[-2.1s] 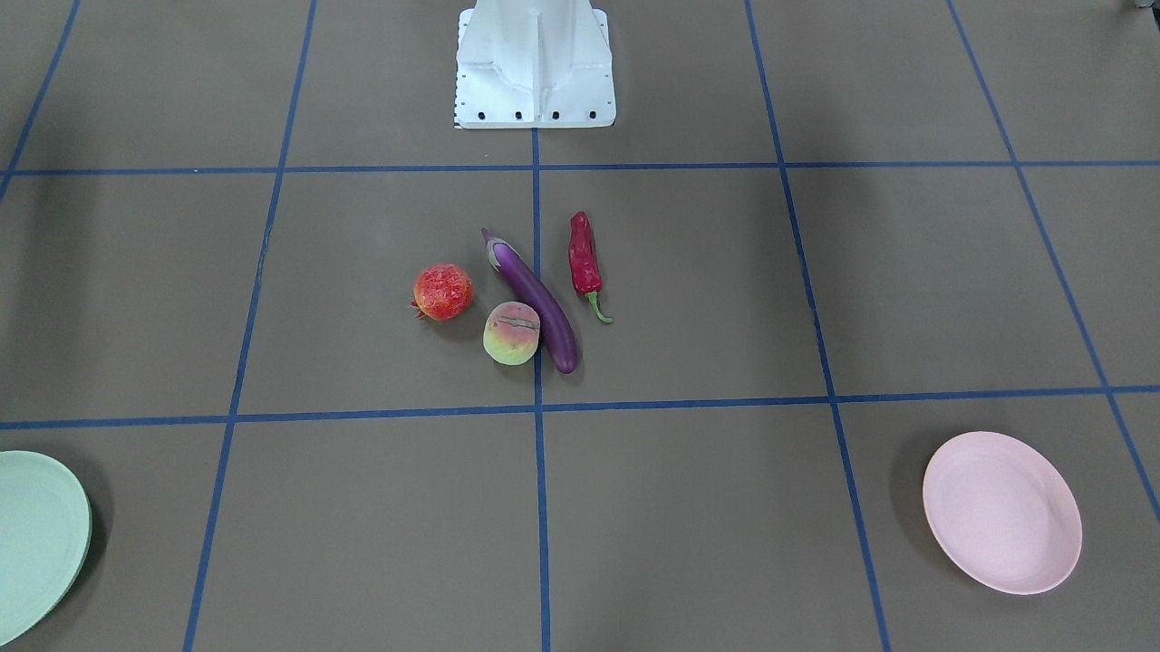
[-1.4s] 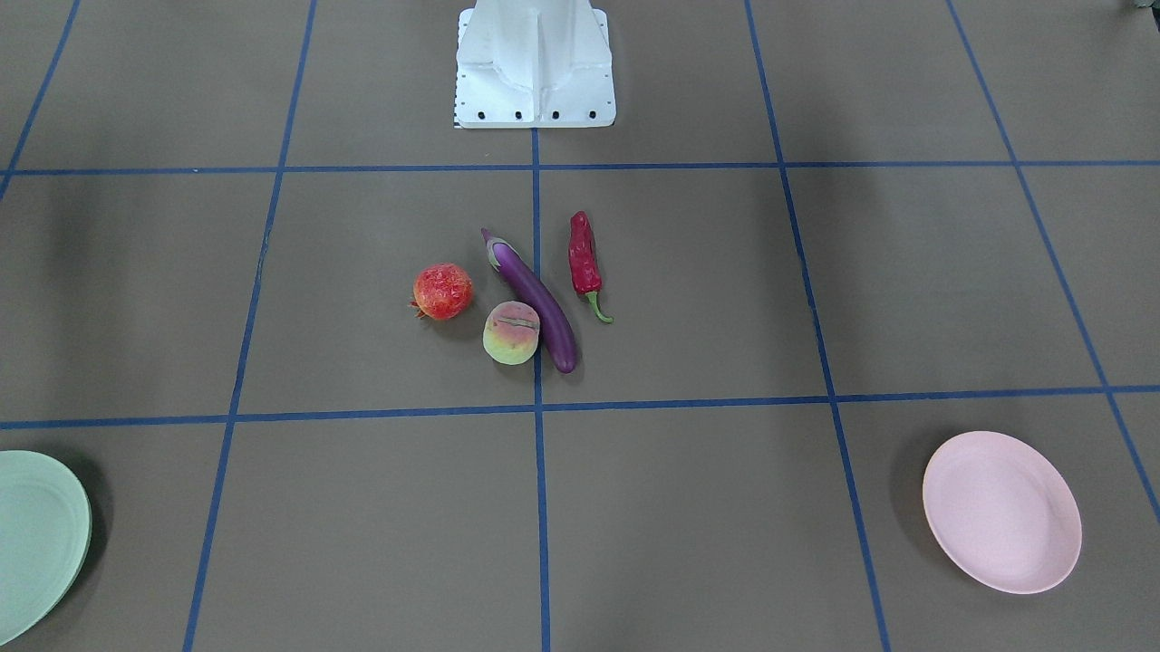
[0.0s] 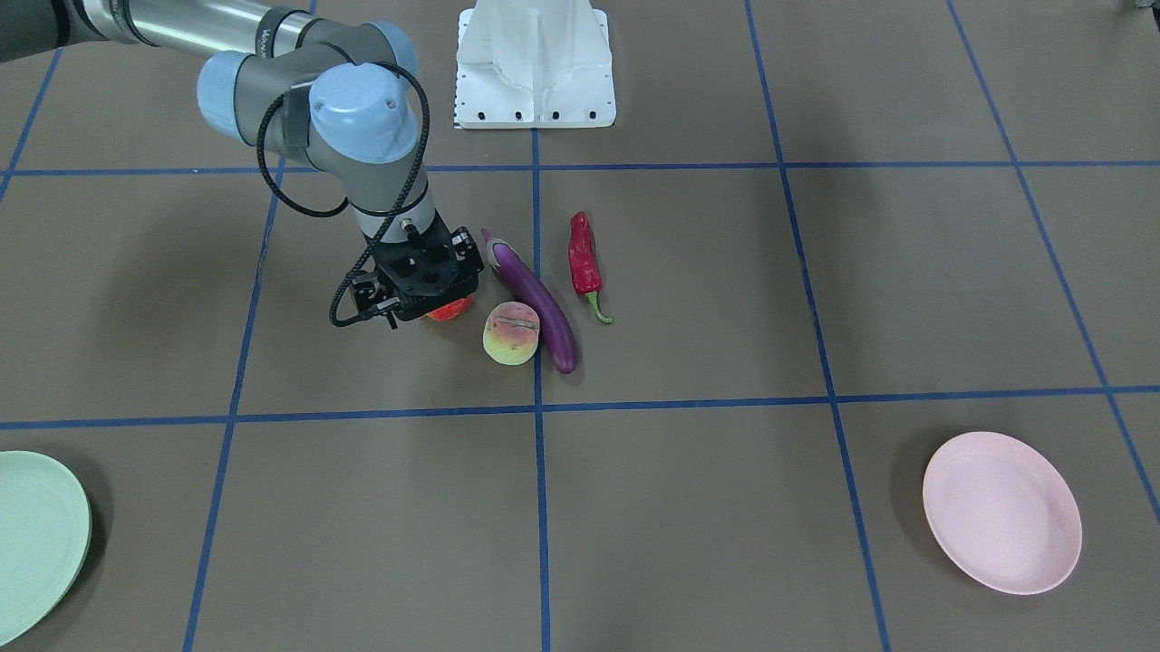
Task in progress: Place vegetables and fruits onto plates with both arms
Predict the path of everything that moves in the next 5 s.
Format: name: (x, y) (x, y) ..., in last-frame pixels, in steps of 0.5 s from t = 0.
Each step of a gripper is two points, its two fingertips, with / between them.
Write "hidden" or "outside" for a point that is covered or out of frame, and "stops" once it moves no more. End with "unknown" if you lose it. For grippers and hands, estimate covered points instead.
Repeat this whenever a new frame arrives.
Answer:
red pomegranate: (442, 292) (442, 292) (392, 318) (312, 360) (232, 401) (164, 434) (107, 460) (49, 486) (18, 500) stops
robot's right gripper: (460, 296)/(396, 324) (473, 276)/(412, 301) (475, 270)/(418, 292) (459, 281)/(413, 299) (342, 341)/(282, 363) (120, 456)/(54, 481) (42, 478)/outside (57, 491)/outside (227, 475)/(144, 494) (438, 425)/(363, 441) (535, 373)/(464, 381)

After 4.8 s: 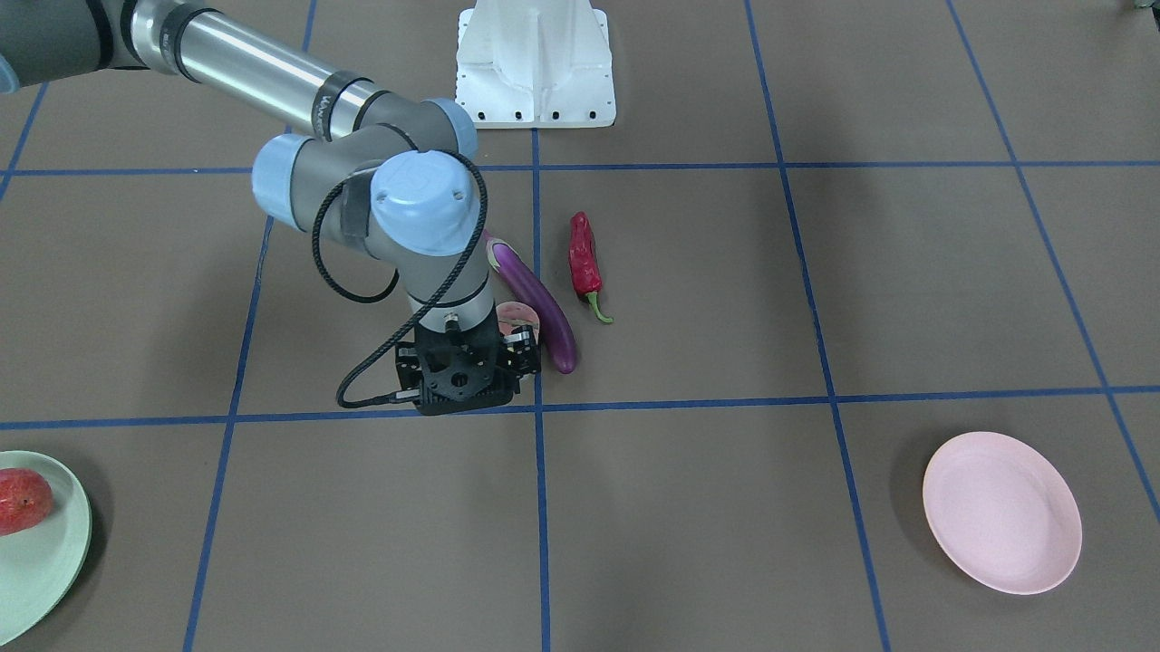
yellow-pink peach: (511, 333) (511, 333) (511, 333) (510, 334) (414, 387) (248, 477) (82, 566) (5, 584) (1, 565) (12, 566) (23, 567)
robot's right gripper: (510, 392)/(437, 403) (556, 353)/(487, 357) (551, 344)/(485, 344) (539, 337)/(479, 337) (525, 349)/(471, 350) (369, 438)/(304, 452) (131, 545)/(57, 570) (27, 573)/outside outside outside outside

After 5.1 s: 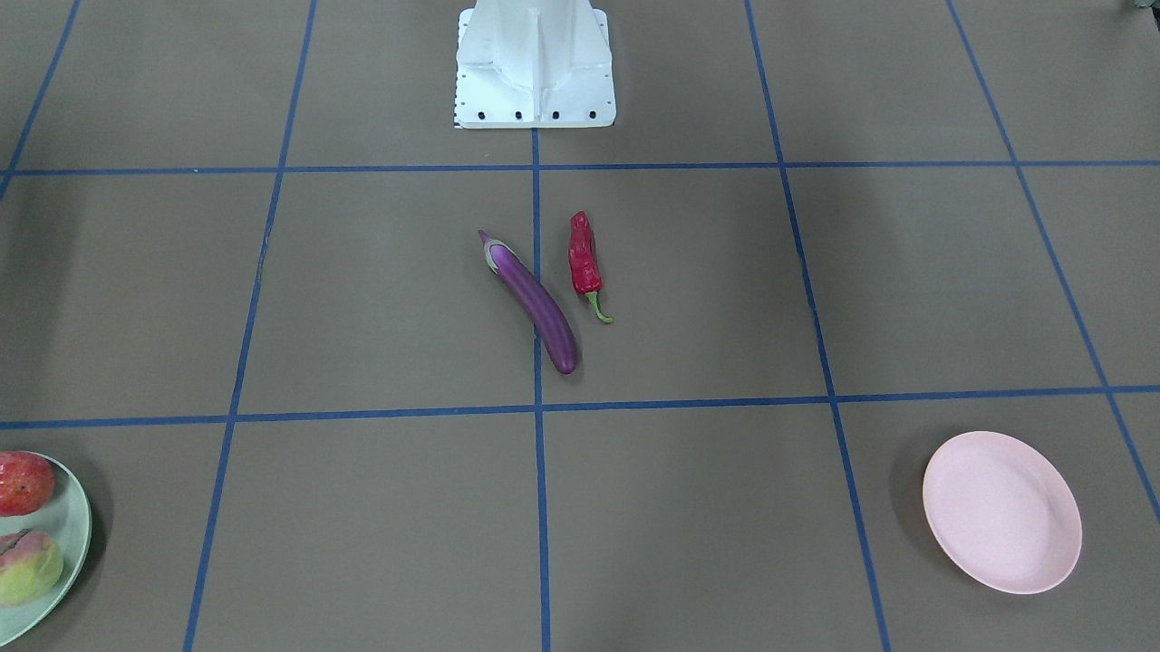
yellow-pink peach: (25, 567) (22, 577) (18, 587) stops
red chili pepper: (585, 264) (585, 264) (585, 264) (585, 264) (585, 264) (585, 264) (586, 265) (589, 267) (592, 269) (692, 337) (820, 423)
robot's left gripper: outside (1125, 245)/(1053, 221) (893, 257)/(824, 237) (691, 264)/(625, 258) (635, 264)/(572, 259) (622, 265)/(561, 262) (617, 267)/(564, 266) (611, 267)/(567, 266) (601, 269)/(580, 270) (633, 284)/(611, 284) (775, 378)/(747, 375)

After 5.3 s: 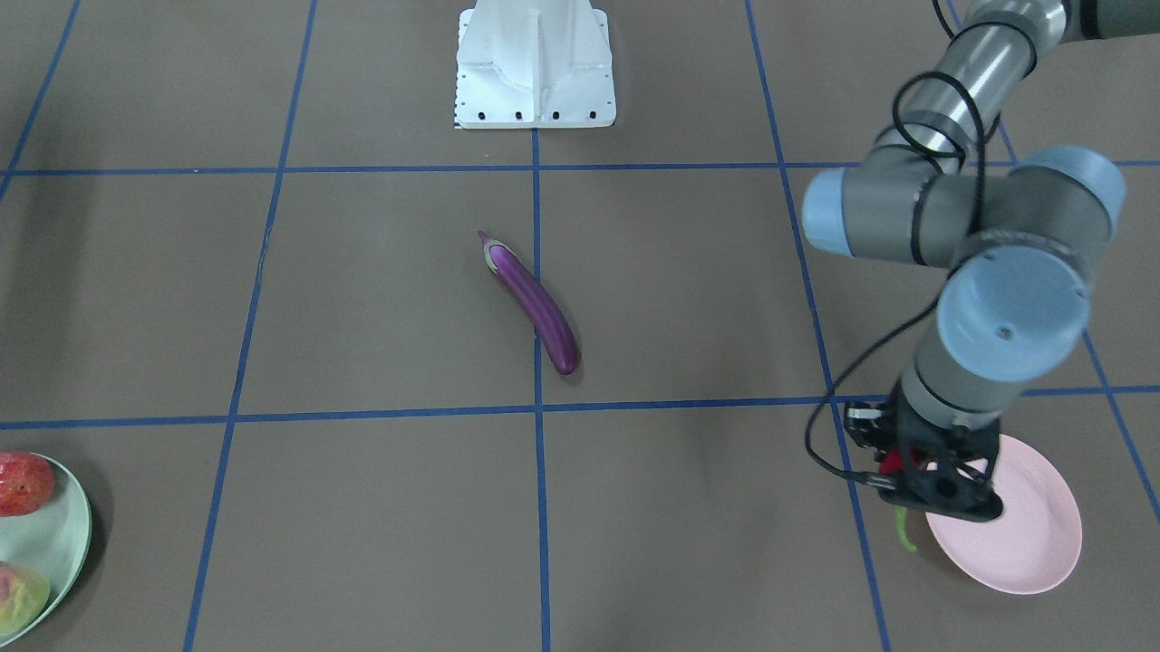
red chili pepper: (899, 476) (936, 493) (973, 509) (1000, 522) stops
purple eggplant: (533, 302) (533, 302) (533, 302) (533, 302) (533, 302) (533, 302) (593, 334) (709, 393) (831, 450) (996, 487) (1006, 490)
robot's left gripper: (910, 463)/(880, 456) (1037, 532)/(1005, 523) (1059, 532)/(996, 513) (919, 489)/(842, 480) (652, 383)/(587, 399) (579, 321)/(524, 342) (564, 315)/(534, 325) (615, 336)/(585, 340) (873, 475)/(835, 467) (1062, 542)/(1024, 528) (1025, 524)/(991, 511)

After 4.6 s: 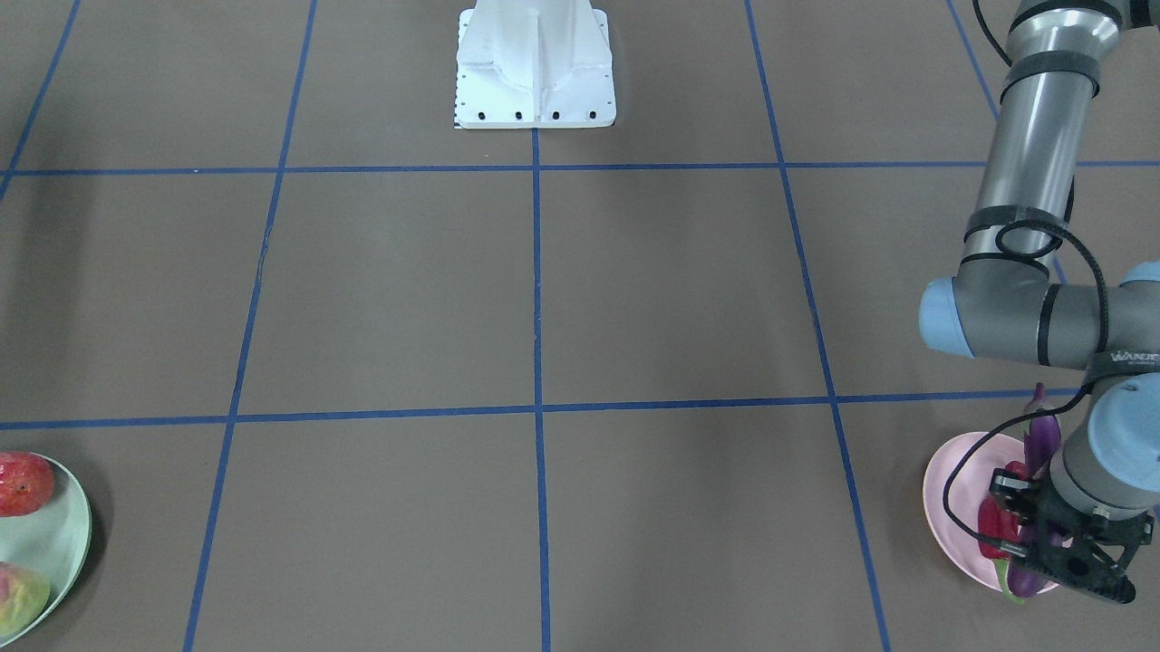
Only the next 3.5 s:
red chili pepper: (999, 522) (1001, 519) (1009, 520) (1020, 523) stops
purple eggplant: (1037, 496) (996, 488) (986, 487) (994, 490) stops
robot's left gripper: (1063, 537)/(1027, 524) (1015, 522)/(982, 509) (1035, 524)/(954, 493) (1133, 494)/(1042, 469) outside outside outside outside

